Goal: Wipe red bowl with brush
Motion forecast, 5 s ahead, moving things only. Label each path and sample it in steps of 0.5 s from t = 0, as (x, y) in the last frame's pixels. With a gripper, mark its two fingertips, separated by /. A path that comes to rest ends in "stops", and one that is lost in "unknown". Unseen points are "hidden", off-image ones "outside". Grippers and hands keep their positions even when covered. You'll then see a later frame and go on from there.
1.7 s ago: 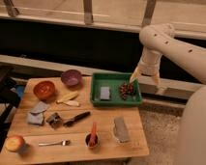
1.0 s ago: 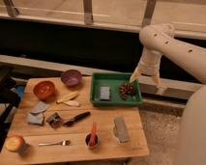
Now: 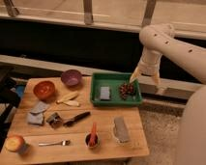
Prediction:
robot's right gripper: (134, 81)/(159, 86) (134, 81)/(159, 86) (120, 84)/(144, 81) (100, 93)/(123, 82) (97, 95)/(119, 84) (78, 101)/(97, 89) (74, 102)/(93, 91) (72, 104)/(91, 93) (61, 114)/(80, 103) (54, 118)/(72, 107) (54, 118)/(73, 107)

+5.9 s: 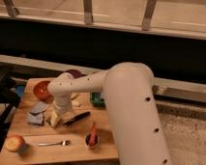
black-handled brush: (67, 120) (70, 120) (72, 120) (73, 120) (72, 117) (70, 114) (66, 105) (59, 99) (59, 99) (54, 97) (45, 95)
robot's right gripper: (56, 123)/(75, 112) (54, 128)/(73, 117) (55, 129)/(70, 121) (62, 125)/(65, 123) (61, 121)/(62, 121) (62, 112)/(63, 111) (60, 101)/(62, 101) (52, 94)/(53, 93) (53, 95)/(54, 95) (49, 92)/(50, 91) (37, 90)/(38, 90)

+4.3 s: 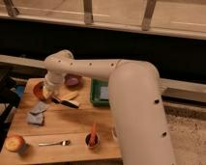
black-handled brush: (58, 98) (47, 94) (42, 97) (48, 94) (45, 89) (45, 86) (47, 86) (49, 82) (50, 83) (51, 87) (58, 82)
robot's right gripper: (52, 94)/(54, 94) (41, 89)/(42, 89) (35, 92)/(37, 92) (42, 91)/(43, 90) (39, 83)/(40, 82) (38, 87)/(39, 86) (44, 83)/(45, 82) (49, 75)/(50, 75) (42, 81)/(43, 80) (46, 86)/(47, 85) (53, 79)/(54, 79)

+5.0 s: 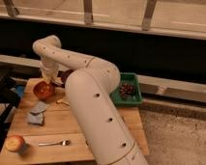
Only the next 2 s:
black-handled brush: (58, 82) (52, 86) (47, 92) (51, 88) (50, 84)
robot's right gripper: (53, 79)/(54, 79) (46, 81)/(47, 81) (41, 90)/(42, 89) (46, 83)/(47, 82) (42, 81)/(43, 80)

